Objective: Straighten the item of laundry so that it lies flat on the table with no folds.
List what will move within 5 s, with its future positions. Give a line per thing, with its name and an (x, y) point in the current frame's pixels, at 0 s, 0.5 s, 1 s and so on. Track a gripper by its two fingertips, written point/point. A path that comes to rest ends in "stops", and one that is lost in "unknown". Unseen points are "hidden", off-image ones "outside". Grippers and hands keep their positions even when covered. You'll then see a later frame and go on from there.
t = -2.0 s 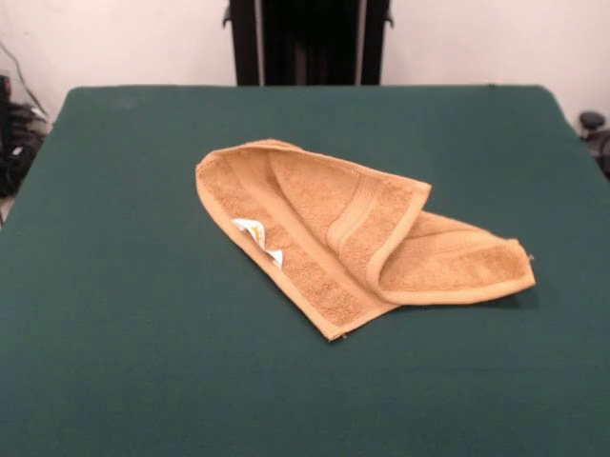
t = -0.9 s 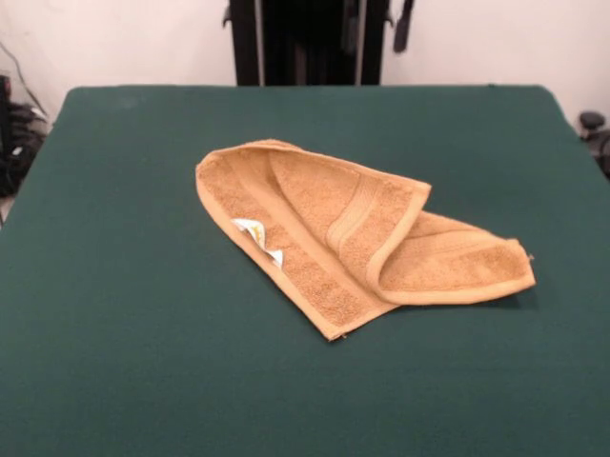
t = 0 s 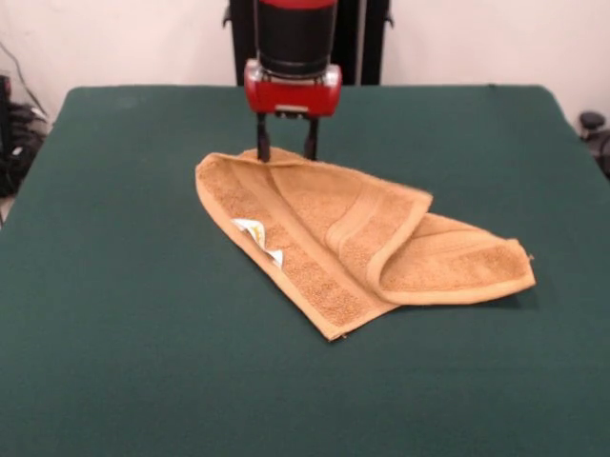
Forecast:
gripper: (307, 162)/(274, 160) (359, 171)/(326, 170) (416, 159)/(384, 157) (417, 157)/(384, 154) (339, 177)/(305, 171) (310, 186)/(277, 180) (316, 185)/(284, 180) (340, 178)/(307, 174) (394, 147)/(360, 145) (396, 143)/(357, 140) (376, 141)/(335, 138)

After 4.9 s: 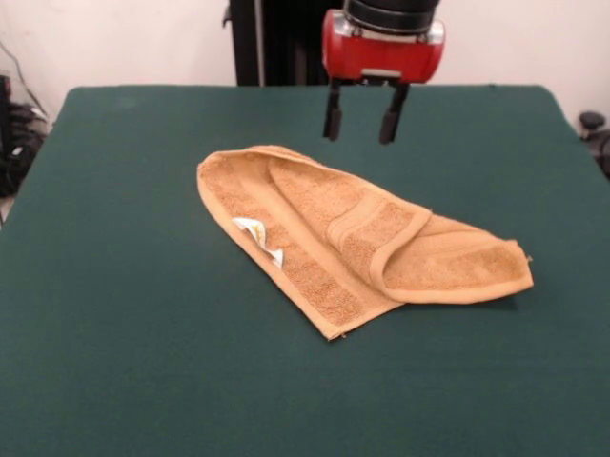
gripper: (377, 140)/(337, 137) (370, 142)/(329, 138) (329, 176)/(284, 170) (333, 258)/(285, 253) (363, 302)/(318, 299) (435, 292)/(390, 291) (497, 245)/(449, 245) (472, 216)/(425, 215) (444, 202)/(401, 200) (430, 193)/(388, 190) (429, 190)/(389, 187)

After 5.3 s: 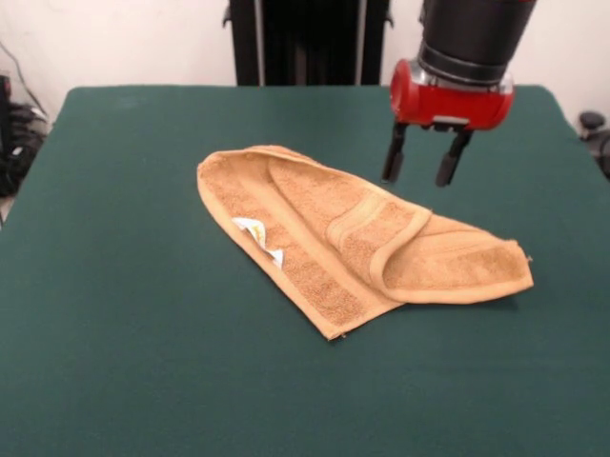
gripper: (434, 185)/(396, 181) (443, 145)/(402, 141) (434, 150)/(392, 145) (411, 186)/(374, 181) (398, 207)/(364, 202) (405, 214)/(373, 207) (431, 211)/(398, 203) (433, 214)/(401, 206) (430, 213)/(398, 205) (440, 205)/(406, 196) (442, 196)/(406, 186)

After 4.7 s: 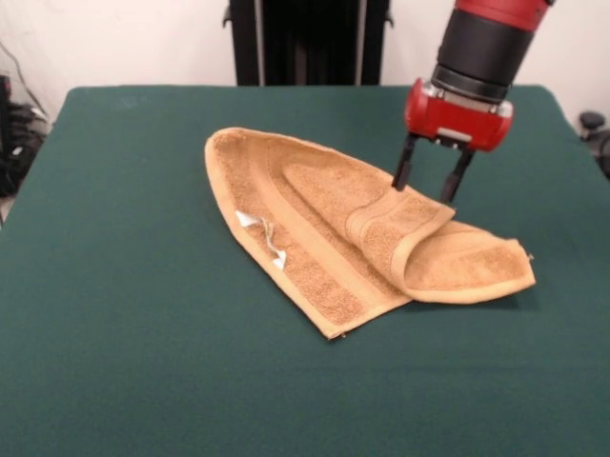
gripper: (439, 199)/(404, 189) (442, 196)/(406, 186) (441, 196)/(406, 186) (439, 196)/(403, 186) (399, 213)/(364, 203) (403, 222)/(369, 212) (421, 220)/(387, 210) (437, 217)/(403, 208) (446, 215)/(412, 207) (446, 215)/(412, 207) (442, 223)/(409, 216)

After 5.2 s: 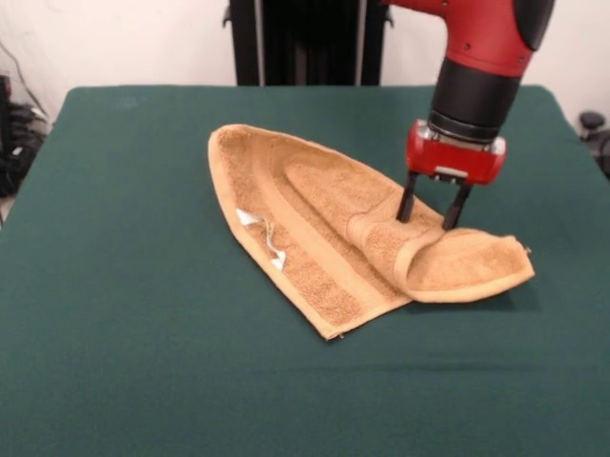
orange towel: (354, 230) (353, 231) (353, 231) (354, 232) (355, 232) (357, 232) (376, 232) (416, 229) (439, 228) stops
gripper: (442, 229)/(409, 221) (443, 231)/(409, 225) (445, 232)/(410, 227) (447, 232)/(412, 230) (450, 231)/(414, 231) (454, 230)/(418, 232) (464, 231)/(428, 232) (534, 230)/(496, 231) (541, 229)/(503, 231) (537, 225)/(499, 226) (517, 218)/(517, 218)

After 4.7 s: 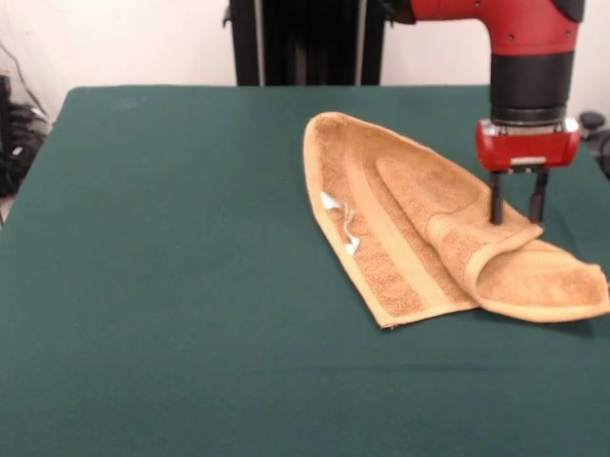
gripper: (537, 224)/(499, 225) (516, 217)/(516, 217) (511, 215)/(511, 215) (498, 219)/(498, 219) (498, 220)/(498, 220) (499, 219)/(499, 219) (508, 212)/(498, 212) (521, 210)/(486, 209) (515, 210)/(480, 208) (513, 206)/(478, 205) (497, 198)/(461, 196)

